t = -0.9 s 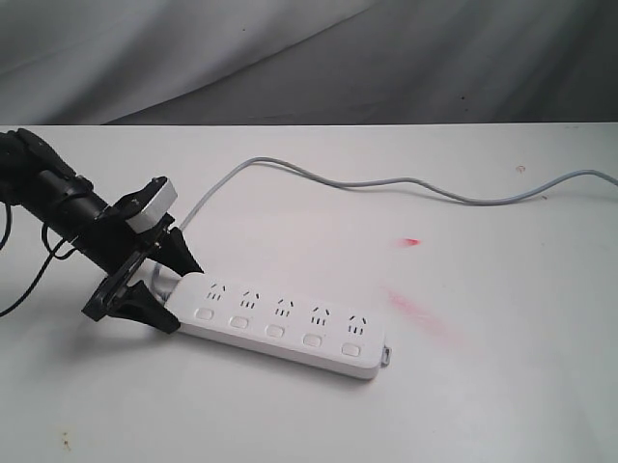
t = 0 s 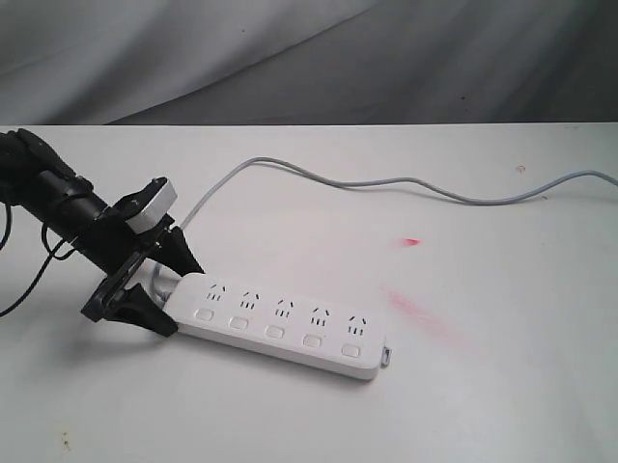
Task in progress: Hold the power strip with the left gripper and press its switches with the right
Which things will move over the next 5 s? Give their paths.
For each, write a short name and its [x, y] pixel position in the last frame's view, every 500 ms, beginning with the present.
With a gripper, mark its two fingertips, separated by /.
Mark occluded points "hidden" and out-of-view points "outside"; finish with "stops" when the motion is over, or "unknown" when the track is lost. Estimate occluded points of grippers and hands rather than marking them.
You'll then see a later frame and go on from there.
robot's left gripper: [202, 284]/[178, 332] [200, 267]/[167, 331] [157, 111]/[145, 183] outside outside outside outside outside outside outside outside

